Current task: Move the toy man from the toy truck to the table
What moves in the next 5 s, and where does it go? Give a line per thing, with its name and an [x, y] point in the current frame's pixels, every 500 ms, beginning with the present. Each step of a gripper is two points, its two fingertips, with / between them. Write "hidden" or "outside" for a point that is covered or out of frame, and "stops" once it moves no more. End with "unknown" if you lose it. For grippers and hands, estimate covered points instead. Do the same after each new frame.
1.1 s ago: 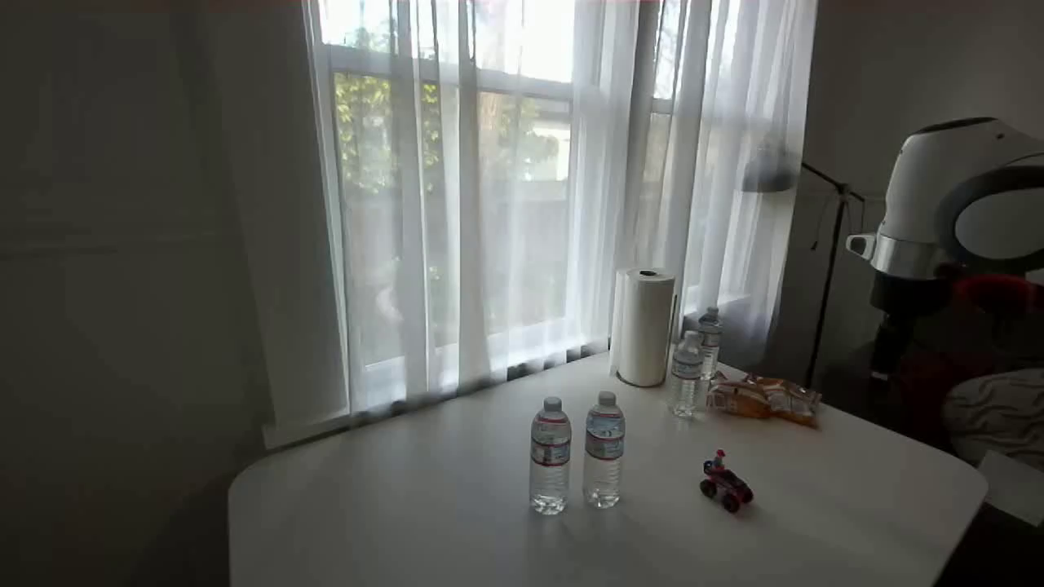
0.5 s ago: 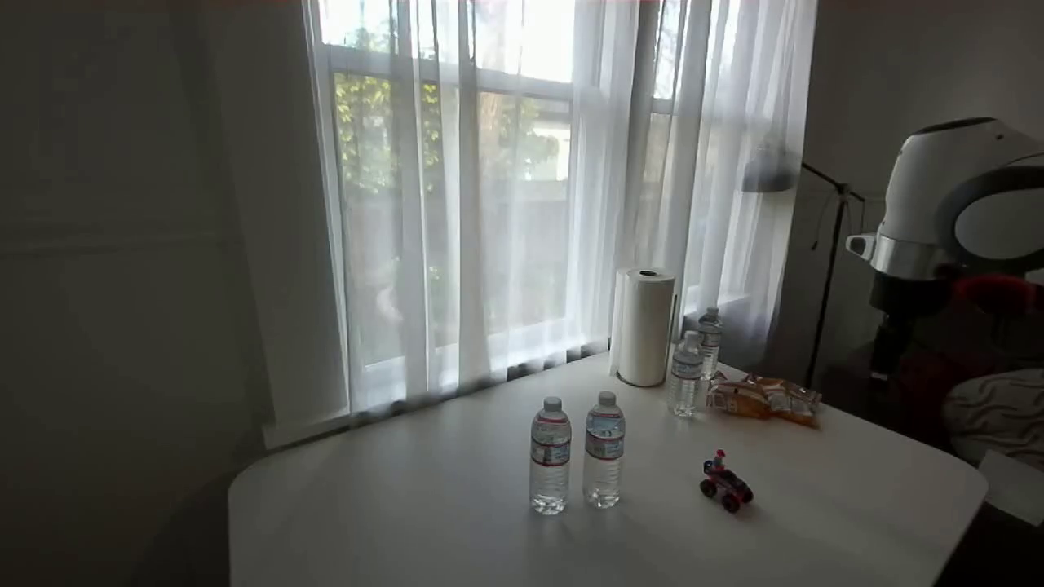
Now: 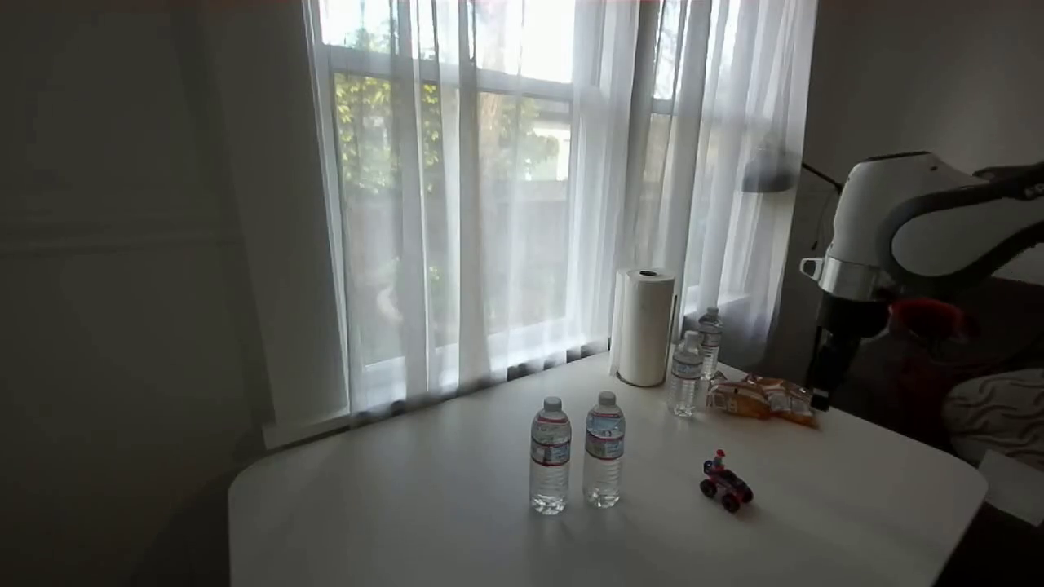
small red toy man: [719, 460] [719, 460] [719, 460] [719, 460] [719, 460] [719, 460] [719, 460] [718, 460] [711, 461] [710, 472] [713, 488]
gripper: [835, 383]/[820, 406] [789, 401]/[768, 422] [758, 421]/[737, 444] [741, 435]/[722, 457] [728, 445]/[717, 457] [725, 448]/[715, 458] [723, 451]/[716, 458] [720, 451]/[716, 455] [714, 451]/[712, 454] [709, 463]/[707, 467] [718, 479]/[715, 484]

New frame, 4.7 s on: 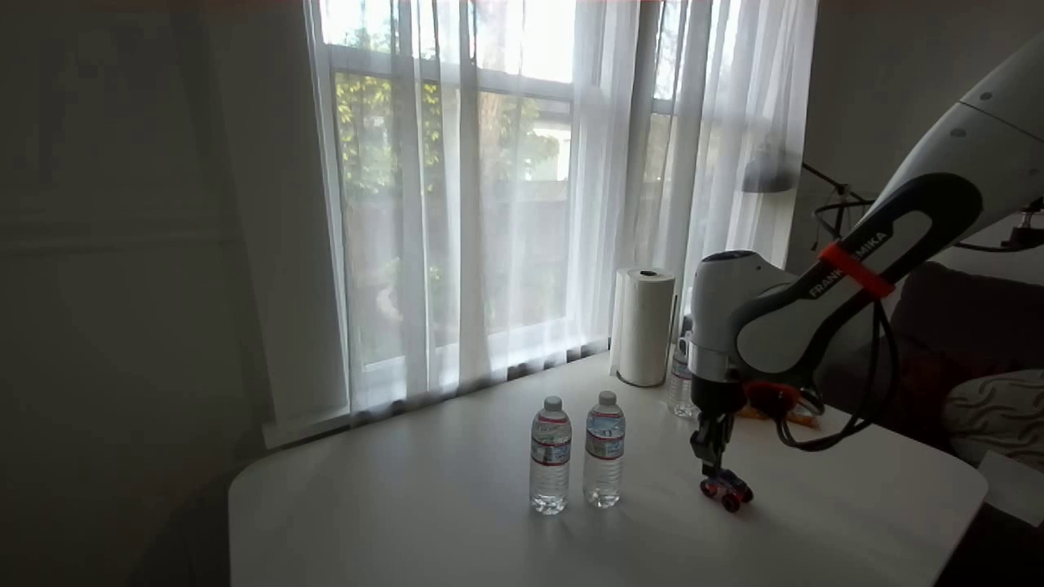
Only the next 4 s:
small red toy man: [711, 478] [714, 493] [711, 498] stops
gripper: [713, 470]/[710, 474] [718, 483]/[715, 487] [709, 491]/[706, 496] [708, 491]/[704, 495] [712, 484]/[700, 501] [708, 459]/[685, 488] [706, 436]/[682, 464] [733, 415]/[713, 441] [776, 398]/[757, 423]

